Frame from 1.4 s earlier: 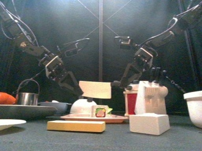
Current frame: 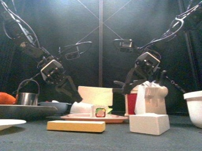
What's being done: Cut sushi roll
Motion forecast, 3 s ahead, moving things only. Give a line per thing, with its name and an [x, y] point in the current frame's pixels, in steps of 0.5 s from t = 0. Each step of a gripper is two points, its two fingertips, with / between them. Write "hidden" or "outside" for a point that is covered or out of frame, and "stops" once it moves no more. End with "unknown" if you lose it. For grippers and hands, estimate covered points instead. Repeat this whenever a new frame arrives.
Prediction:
toy cleaver with cream blade and black handle: [101, 95] [101, 98] [100, 102] [99, 105] [99, 106] [100, 103] [100, 101]
left gripper: [81, 100]/[80, 101] [81, 104]/[80, 104] [81, 106]/[80, 107] [79, 111]/[78, 112] [79, 112]/[77, 113] [79, 109]/[78, 110] [79, 107]/[78, 107]
right gripper: [124, 93]/[124, 90] [124, 96]/[124, 94] [124, 101]/[124, 99] [123, 105]/[123, 102] [124, 107]/[123, 104] [125, 103]/[124, 101] [125, 99]/[124, 96]

